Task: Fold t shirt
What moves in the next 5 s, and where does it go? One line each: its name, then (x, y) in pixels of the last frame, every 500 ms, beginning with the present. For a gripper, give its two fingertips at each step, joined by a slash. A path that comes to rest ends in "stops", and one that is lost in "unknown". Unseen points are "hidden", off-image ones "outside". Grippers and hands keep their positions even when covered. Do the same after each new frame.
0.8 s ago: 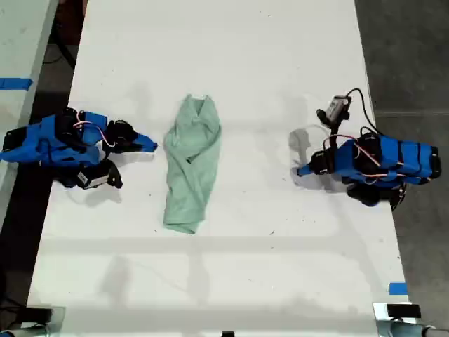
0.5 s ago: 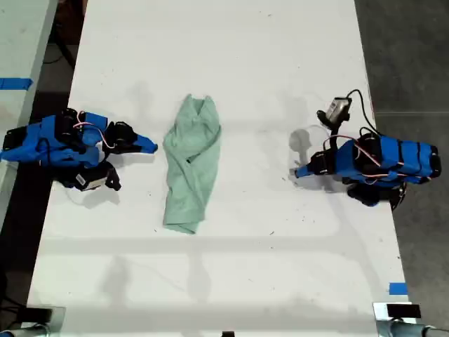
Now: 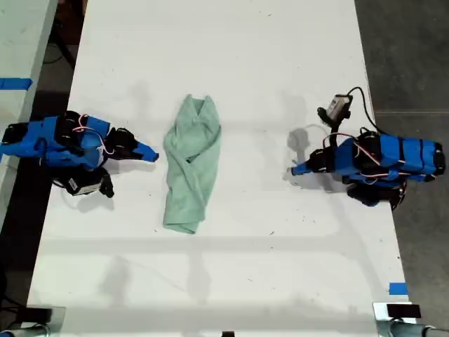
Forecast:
light green t-shirt: (192, 163) (192, 163) (192, 163) (191, 162) (191, 163) (192, 164) (194, 172) (193, 161) (190, 148) stops
robot's left gripper: (156, 161)/(156, 161) (163, 192)/(174, 194) (160, 222)/(171, 226) (166, 217)/(178, 220) (161, 214)/(168, 215) (187, 230)/(188, 230) (183, 240)/(184, 240) (194, 167)/(195, 168) (179, 138)/(201, 142) (159, 108)/(169, 104) (151, 165)/(151, 165)
robot's right gripper: (300, 172)/(297, 172) (255, 188)/(240, 191) (208, 209)/(195, 214) (198, 213)/(196, 214) (205, 216)/(204, 216) (210, 215)/(209, 216) (207, 221)/(205, 222) (201, 155)/(200, 156) (209, 150)/(192, 157) (228, 152)/(214, 158) (300, 171)/(299, 171)

